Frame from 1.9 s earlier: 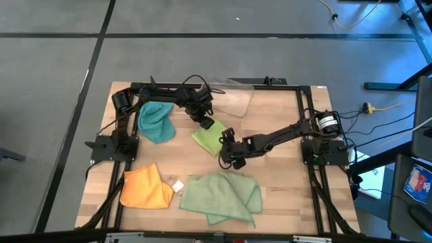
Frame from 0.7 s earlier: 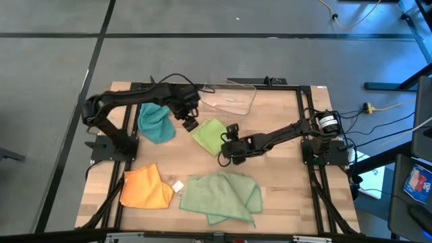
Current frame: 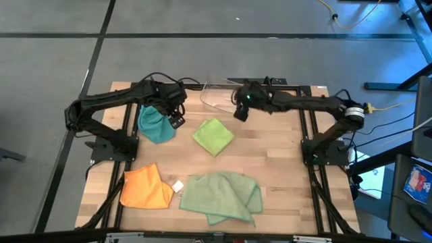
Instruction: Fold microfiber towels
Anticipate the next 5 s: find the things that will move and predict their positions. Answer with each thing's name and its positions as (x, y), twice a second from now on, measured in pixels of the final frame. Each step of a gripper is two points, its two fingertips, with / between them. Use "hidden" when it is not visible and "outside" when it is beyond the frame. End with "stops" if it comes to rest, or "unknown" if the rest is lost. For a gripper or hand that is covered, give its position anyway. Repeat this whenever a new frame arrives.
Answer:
clear plastic container: (226, 96) (229, 98) (237, 101) (240, 100) (252, 97) (262, 96) stops
robot's left gripper: (173, 110)/(179, 118) (177, 107)/(182, 115) (178, 106)/(184, 115) (181, 105)/(186, 113) (181, 105)/(186, 113) (181, 105)/(186, 113) (181, 105)/(186, 113) (181, 105)/(186, 113) (183, 104)/(188, 112) (184, 105)/(189, 113) (188, 114)/(192, 123)
robot's right gripper: (236, 103)/(240, 94) (249, 109)/(250, 100) (264, 102)/(267, 93) (253, 105)/(256, 96) (273, 98)/(276, 90) (290, 90)/(293, 82) (285, 91)/(292, 84) (275, 129)/(281, 123) (275, 118)/(283, 115) (267, 121)/(275, 118) (245, 128)/(250, 121)

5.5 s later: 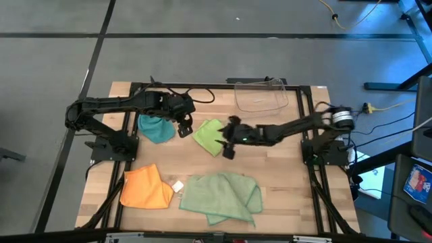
lime green towel: (213, 137) (214, 137) (236, 142) (246, 144) stops
robot's right gripper: (215, 140)/(218, 131) (218, 150)/(220, 142) (246, 155)/(243, 147) (253, 157)/(252, 151) (238, 154)/(239, 149) (231, 139)/(234, 135) (236, 131)/(240, 128) (236, 132)/(241, 129) (237, 130)/(239, 129) (232, 135)/(233, 134) (244, 151)/(244, 151)

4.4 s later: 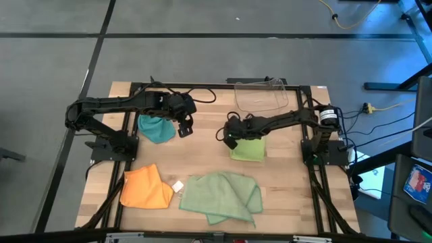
lime green towel: (247, 146) (247, 146) (243, 147) (232, 151) (236, 143) (235, 145) (237, 148) (240, 152) (241, 151) (240, 148) (239, 146)
robot's right gripper: (235, 130)/(235, 130) (238, 150)/(238, 149) (249, 147)/(250, 146) (228, 160)/(228, 160) (234, 143)/(234, 143) (222, 152)/(222, 151) (242, 167)/(242, 167) (243, 152)/(243, 152) (235, 142)/(235, 142) (238, 148)/(239, 148) (235, 159)/(236, 156)

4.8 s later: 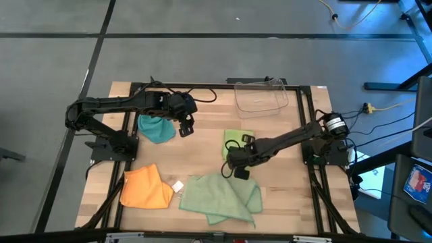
robot's right gripper: (239, 157)/(239, 156) (224, 165)/(225, 155) (225, 161)/(226, 151) (225, 158)/(226, 153) (225, 160)/(225, 155) (227, 161)/(227, 155) (228, 158)/(228, 157) (229, 161)/(229, 155) (230, 159)/(230, 156) (235, 156)/(235, 156) (239, 151)/(239, 151)

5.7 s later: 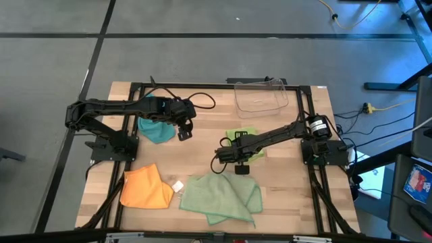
robot's left gripper: (189, 116)/(192, 126) (189, 116)/(192, 126) (189, 116)/(192, 126) (189, 116)/(192, 126) (189, 116)/(192, 126) (190, 116)/(193, 125) (190, 116)/(193, 125) (191, 116)/(194, 126) (195, 115)/(199, 124) stops
robot's right gripper: (240, 155)/(240, 152) (240, 160)/(240, 154) (238, 162)/(238, 156) (237, 159)/(237, 156) (242, 157)/(242, 156) (240, 162)/(240, 161) (240, 162)/(241, 159) (254, 149)/(256, 144) (258, 155)/(261, 152) (258, 152)/(260, 148) (258, 157)/(262, 151)

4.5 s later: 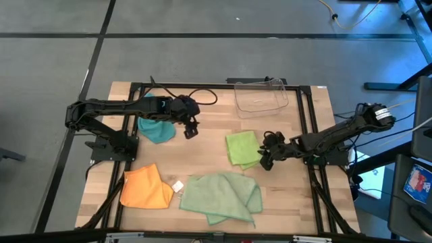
lime green towel: (244, 149) (244, 149) (238, 149) (231, 149) (225, 150) (238, 131) (246, 109) (255, 95) (257, 97) (261, 100) (261, 101)
robot's right gripper: (258, 152)/(260, 148) (258, 157)/(262, 151) (252, 152)/(260, 148) (238, 150)/(244, 147) (234, 149)/(234, 149) (237, 129)/(237, 129) (250, 97)/(250, 97) (254, 89)/(255, 89) (264, 96)/(266, 95) (271, 89)/(280, 86) (254, 93)/(261, 89)

